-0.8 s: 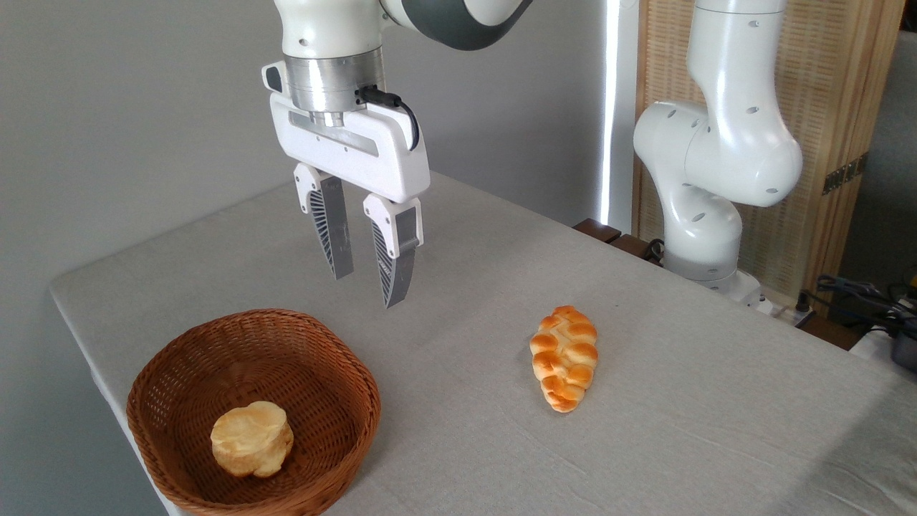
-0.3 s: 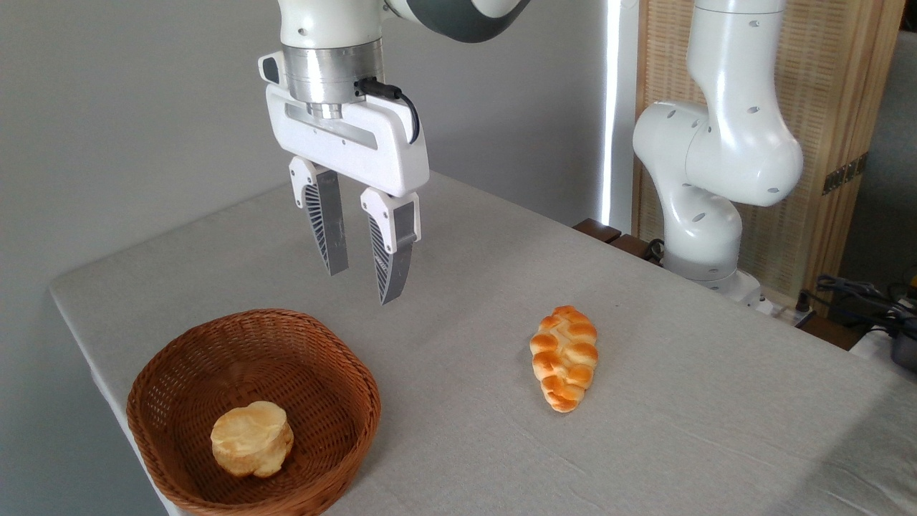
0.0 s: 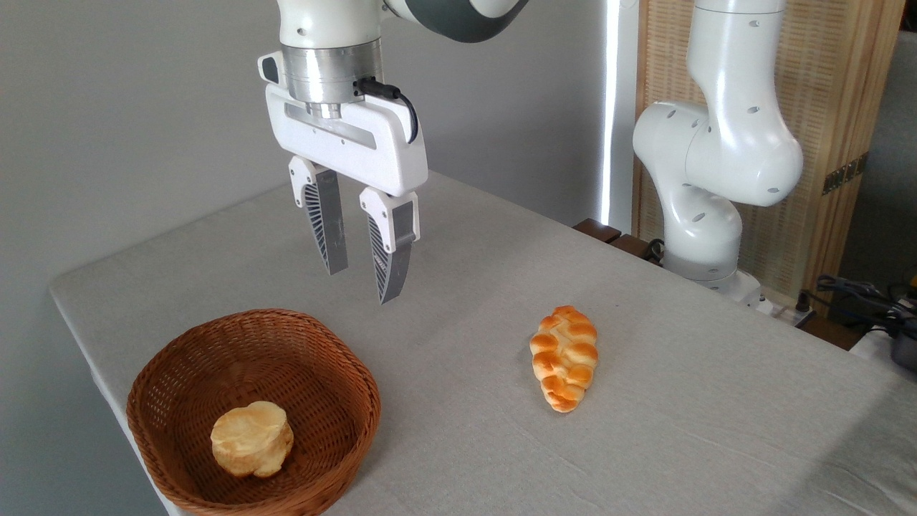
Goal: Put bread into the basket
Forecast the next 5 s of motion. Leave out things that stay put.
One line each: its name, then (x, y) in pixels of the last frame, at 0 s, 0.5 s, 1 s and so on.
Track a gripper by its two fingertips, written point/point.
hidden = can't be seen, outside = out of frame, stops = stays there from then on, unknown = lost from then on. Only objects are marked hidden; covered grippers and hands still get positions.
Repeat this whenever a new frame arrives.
braided bread loaf: (565, 357) (565, 357) (565, 357) (565, 357) (565, 357) (565, 357) (565, 358) (566, 359) (564, 357) (533, 339) (424, 292)
robot gripper: (338, 272)/(388, 302) (365, 278)/(415, 307) (443, 290)/(497, 314) (514, 317)/(581, 341) (528, 335)/(592, 359) (533, 343)/(594, 368) (538, 343)/(591, 367) (542, 341)/(586, 363) (543, 339)/(577, 357) (515, 323)/(544, 337) (410, 272)/(436, 290)

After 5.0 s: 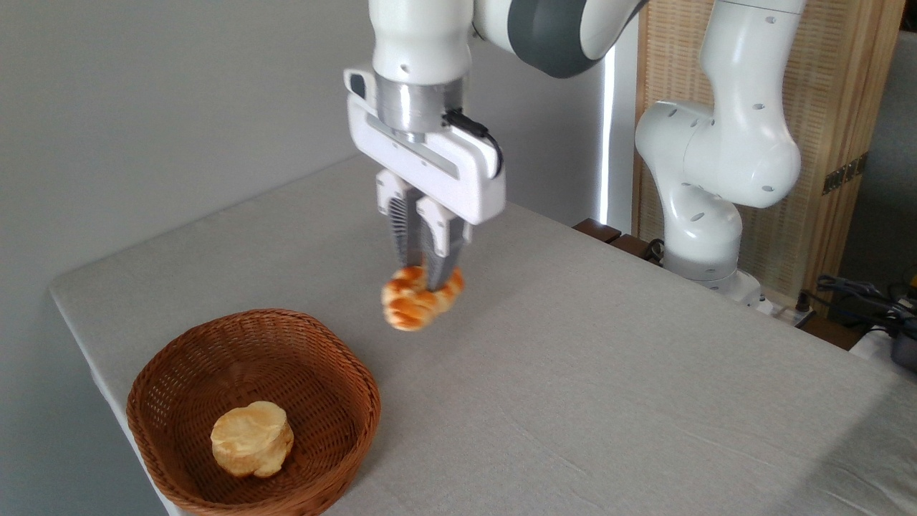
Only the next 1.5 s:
braided bread loaf: (424, 292) (274, 324) (228, 360) (207, 393)
robot gripper: (410, 272)/(436, 290) (265, 304)/(291, 320) (209, 340)/(246, 364) (219, 306)/(266, 341)

